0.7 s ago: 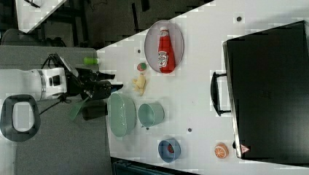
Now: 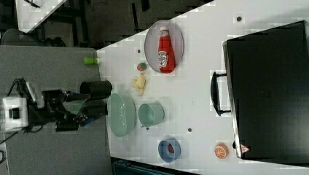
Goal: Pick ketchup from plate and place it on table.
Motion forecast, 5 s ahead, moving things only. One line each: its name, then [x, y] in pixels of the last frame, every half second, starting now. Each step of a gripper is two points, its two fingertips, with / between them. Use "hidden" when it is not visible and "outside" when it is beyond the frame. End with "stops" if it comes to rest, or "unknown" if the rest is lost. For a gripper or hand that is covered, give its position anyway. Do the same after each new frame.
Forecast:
red ketchup bottle: [166, 52] [166, 52] [166, 52] [166, 52] [166, 52] [166, 52] [165, 51] [157, 47] [135, 48] [130, 57] [153, 80]
black robot gripper: [90, 96]/[93, 119] [115, 84]/[114, 98] [140, 72]/[135, 76] [157, 64]/[150, 63] [165, 62]/[158, 61] [172, 59]/[166, 59] [175, 56]/[169, 57] [167, 55]/[162, 55] [147, 59]/[141, 60] [142, 70]/[135, 71] [164, 92]/[158, 95]

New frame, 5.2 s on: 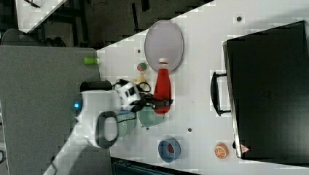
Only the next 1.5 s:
red ketchup bottle: [163, 88] [177, 92] [186, 94] [186, 94]
black robot gripper: [172, 102]/[167, 104] [178, 102]/[172, 105] [167, 98]/[165, 104] [129, 86]/[139, 98]

